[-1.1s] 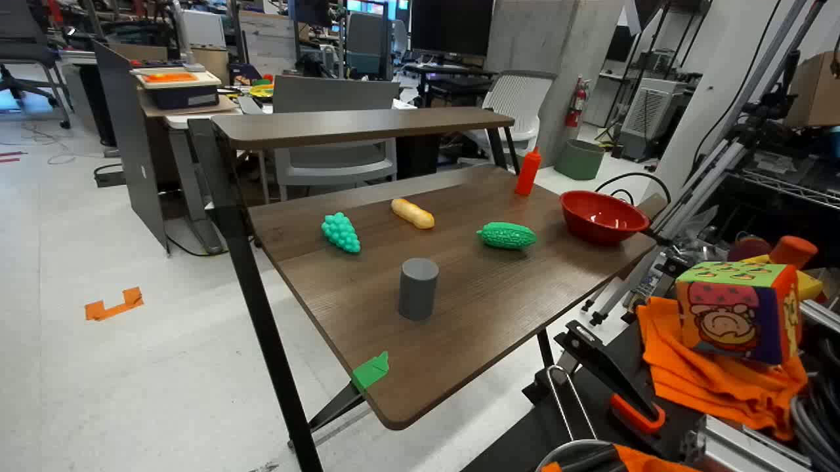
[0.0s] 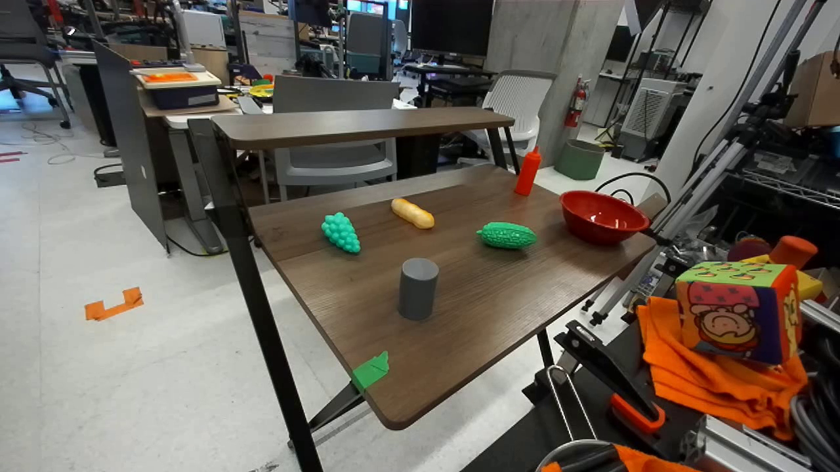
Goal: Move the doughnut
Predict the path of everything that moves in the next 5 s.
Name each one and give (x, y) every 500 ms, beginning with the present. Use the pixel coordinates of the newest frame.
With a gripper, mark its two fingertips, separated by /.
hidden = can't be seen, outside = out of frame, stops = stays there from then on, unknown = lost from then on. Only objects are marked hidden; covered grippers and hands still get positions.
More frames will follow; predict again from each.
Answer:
long golden toy doughnut: (412, 212) (412, 212) (412, 212) (412, 212) (412, 212) (412, 212) (412, 212) (412, 212) (405, 211) (398, 207) (429, 194)
gripper: outside outside (593, 52)/(579, 77) (512, 115)/(505, 137) (501, 151)/(487, 167) (467, 182)/(429, 194) (443, 198)/(398, 205) (430, 210)/(384, 216) (415, 216)/(385, 219) (402, 208)/(383, 210) (431, 197)/(413, 202)

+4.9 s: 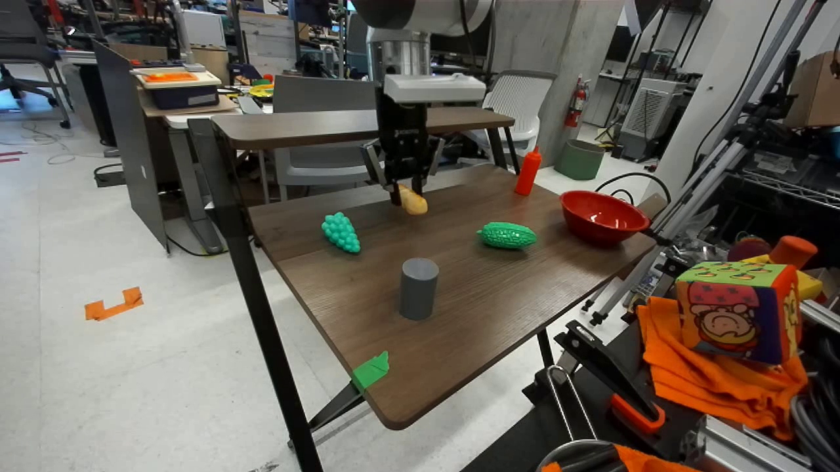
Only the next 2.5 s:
long golden toy doughnut: (411, 199) (477, 181) (514, 210) (525, 253) (523, 262) (522, 271)
gripper: (416, 200)/(398, 204) (481, 183)/(467, 189) (519, 208)/(511, 219) (526, 256)/(517, 271) (519, 266)/(509, 281) (528, 256)/(510, 285)

